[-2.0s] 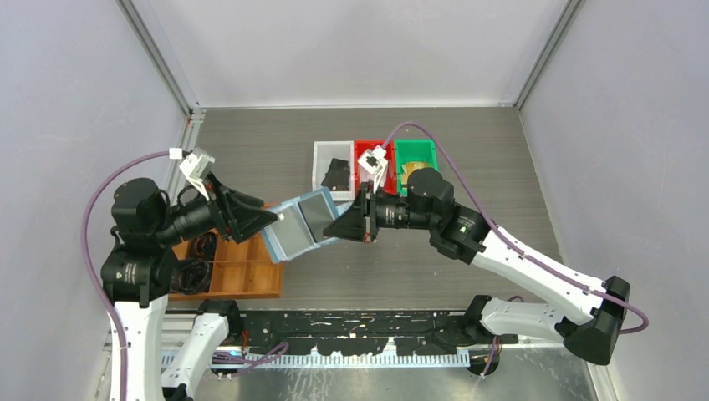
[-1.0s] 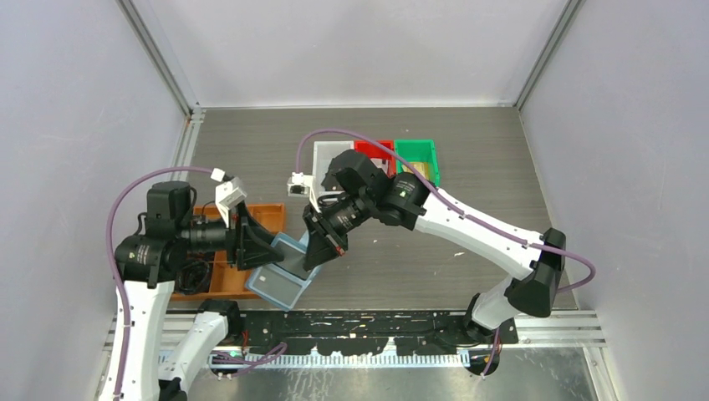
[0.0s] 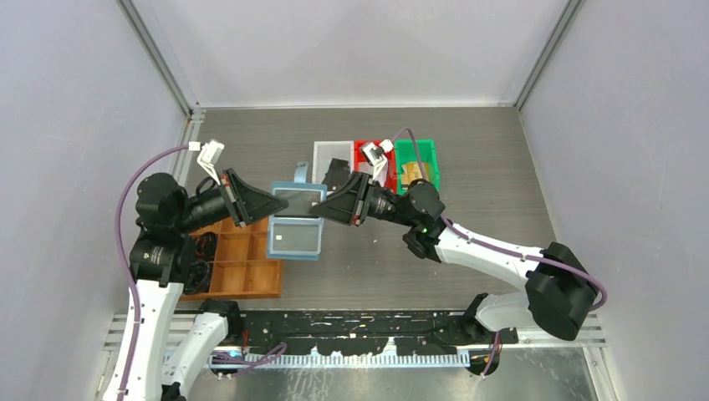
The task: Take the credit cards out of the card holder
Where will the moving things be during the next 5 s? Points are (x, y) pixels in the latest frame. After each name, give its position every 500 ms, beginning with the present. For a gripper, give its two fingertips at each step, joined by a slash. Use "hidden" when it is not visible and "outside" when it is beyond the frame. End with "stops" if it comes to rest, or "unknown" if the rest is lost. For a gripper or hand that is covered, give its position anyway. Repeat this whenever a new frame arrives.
blue card holder: (296, 222) (301, 236) (307, 250) (305, 243) (302, 232) (307, 222) (310, 222) (309, 223) (301, 212) (296, 204) (295, 203)
black credit card: (298, 203) (296, 223) (294, 241) (292, 234) (290, 224) (291, 213) (291, 214) (291, 216) (289, 207) (288, 201) (287, 199)
robot's left gripper: (286, 200)/(286, 200) (286, 214)/(289, 220) (290, 229)/(290, 234) (291, 238)/(291, 240) (291, 227)/(291, 228) (290, 212)/(291, 213) (289, 211)/(290, 213) (290, 215)/(290, 216) (287, 207)/(288, 207) (285, 201)/(286, 201) (286, 200)/(286, 199)
robot's right gripper: (309, 210)/(308, 208) (307, 216)/(307, 216) (307, 238)/(307, 238) (301, 233)/(301, 233) (301, 217)/(303, 213) (315, 224)/(315, 221) (318, 225)/(318, 224) (319, 226)/(319, 224) (340, 176)/(343, 175) (307, 209)/(310, 210) (295, 212)/(298, 214)

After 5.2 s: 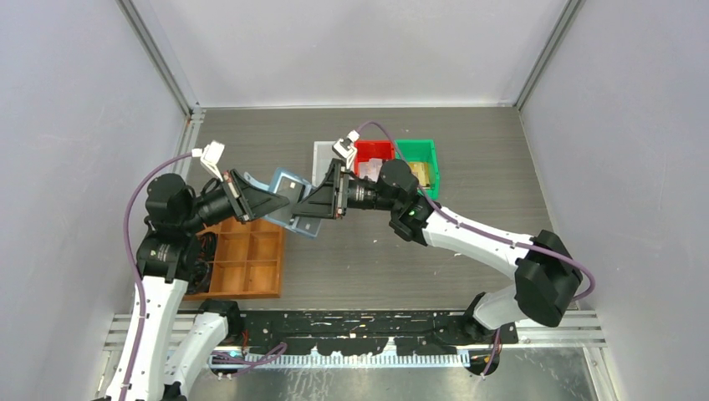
blue card holder: (295, 203) (296, 203) (296, 203) (297, 203) (296, 204) (294, 203) (291, 200) (286, 198) (289, 199) (284, 199) (286, 224)
black credit card: (287, 198) (289, 199) (290, 199) (292, 201) (295, 202) (297, 203) (299, 203) (295, 200) (298, 201) (338, 185) (340, 158)
robot's left gripper: (286, 199)/(286, 199) (283, 195)/(284, 195) (285, 199)/(286, 199) (287, 202)/(287, 202) (286, 200)/(287, 200) (286, 199)/(286, 199) (284, 196)/(284, 196) (283, 195)/(283, 195) (283, 195)/(283, 195) (275, 196)/(276, 196) (274, 224)/(275, 225)
robot's right gripper: (293, 209)/(295, 211) (291, 204)/(291, 205) (298, 207)/(298, 207) (302, 211)/(302, 211) (305, 212)/(305, 212) (305, 213)/(305, 213) (305, 210)/(304, 210) (301, 203)/(298, 204) (302, 202)/(302, 203) (346, 191)/(346, 191) (343, 157)/(343, 157)

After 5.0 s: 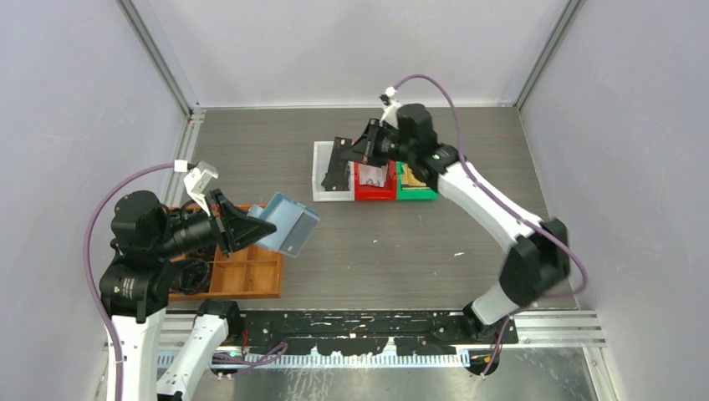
blue card holder: (286, 224) (286, 235) (287, 238) (287, 239) (288, 234) (290, 228) (292, 222) (293, 215) (295, 209) (297, 203) (298, 199)
black credit card: (340, 157) (341, 167) (337, 174) stops
robot's left gripper: (274, 223)/(275, 224) (274, 236)/(275, 237) (274, 237)/(275, 238) (275, 238)/(275, 239) (275, 240)/(276, 242) (275, 251)/(276, 252) (274, 257)/(275, 259) (269, 242)/(277, 264) (270, 237)/(277, 256) (269, 244)/(277, 263) (271, 236)/(278, 251)
robot's right gripper: (344, 157)/(344, 157) (341, 167)/(341, 167) (331, 171)/(331, 171) (330, 167)/(341, 167) (322, 152)/(340, 148) (297, 247)/(297, 221) (292, 263)/(292, 260) (292, 250)/(292, 248) (297, 226)/(297, 225) (305, 198)/(305, 198) (306, 191)/(306, 191)

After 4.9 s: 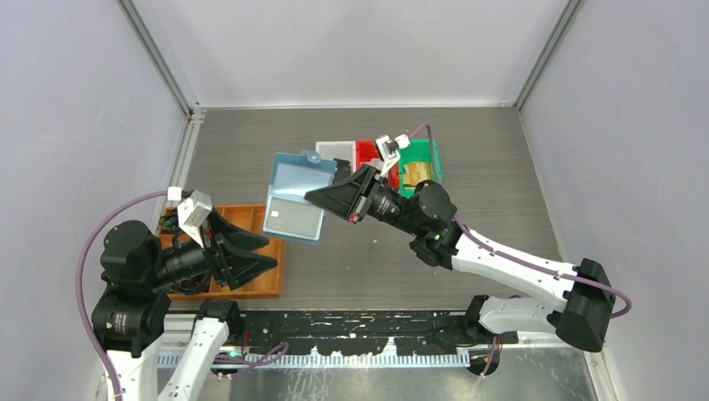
blue card holder: (298, 198) (298, 202) (298, 206) (297, 210) (297, 214) (297, 217) (297, 221) (296, 225) (296, 229) (296, 233) (296, 236)
robot's left gripper: (269, 240)/(277, 258) (271, 232)/(277, 244) (269, 228)/(276, 239) (267, 227)/(273, 235) (269, 232)/(272, 235) (275, 241)/(276, 245) (274, 252)/(275, 256) (274, 248)/(277, 258) (275, 248)/(278, 256) (274, 248)/(277, 254) (273, 241)/(275, 246)
robot's right gripper: (306, 193)/(306, 193) (305, 193)/(305, 193) (302, 200)/(302, 200) (301, 202)/(301, 202) (299, 207)/(299, 206) (299, 220)/(301, 215) (310, 229)/(311, 224) (309, 225)/(309, 224) (311, 208)/(310, 208) stops

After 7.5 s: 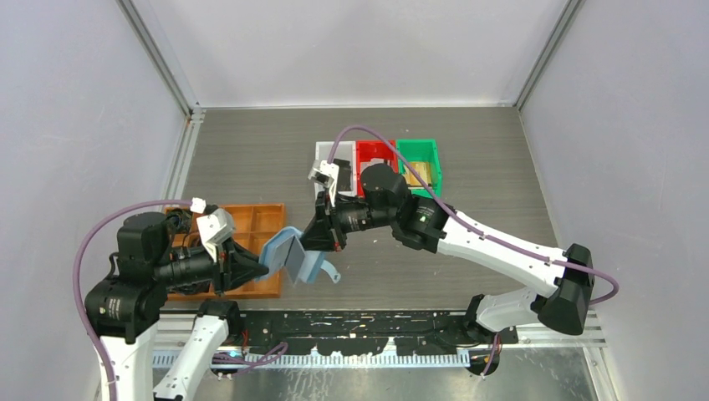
robot's left gripper: (267, 262)/(269, 267) (259, 237)/(267, 248) (270, 251)/(273, 257) (270, 248)/(272, 254) (270, 247)/(273, 252) (270, 246)/(273, 251) (278, 250)/(279, 254) (277, 247)/(279, 251) (275, 246)/(278, 254) (280, 249)/(281, 256) (282, 251)/(281, 254)
robot's right gripper: (295, 247)/(296, 246) (288, 249)/(288, 248) (290, 256)/(290, 255) (306, 252)/(312, 228) (304, 236)/(311, 214) (295, 257)/(298, 243) (299, 255)/(299, 253) (300, 264)/(300, 245) (291, 255)/(291, 251) (294, 260)/(294, 258) (297, 263)/(296, 257)

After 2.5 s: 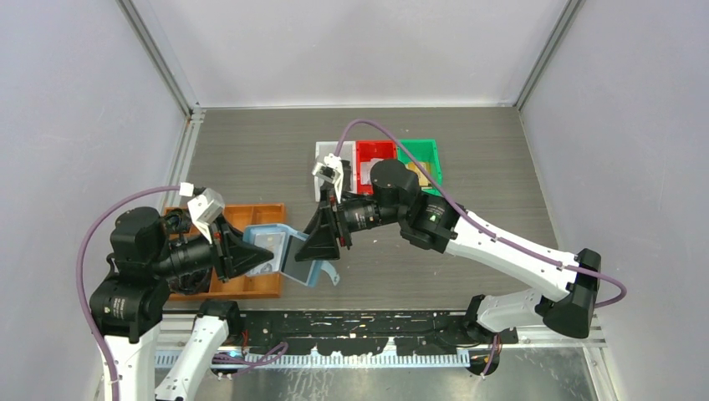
blue card holder: (285, 255) (289, 256) (289, 258) (290, 257) (292, 257) (294, 257) (291, 243) (286, 230) stops
robot's left gripper: (270, 246)/(273, 251) (278, 249)/(279, 254) (277, 247)/(279, 251) (275, 246)/(278, 256) (280, 249)/(281, 256) (282, 251)/(281, 254) (278, 232)/(280, 235) (277, 225)/(279, 227) stops
robot's right gripper: (295, 257)/(297, 244) (300, 255)/(300, 253) (297, 264)/(297, 244) (292, 256)/(292, 253) (294, 260)/(294, 258) (298, 264)/(296, 255) (328, 215)/(330, 203) (292, 246)/(295, 240) (291, 246)/(293, 240) (288, 240)/(289, 239) (291, 238)/(291, 238)

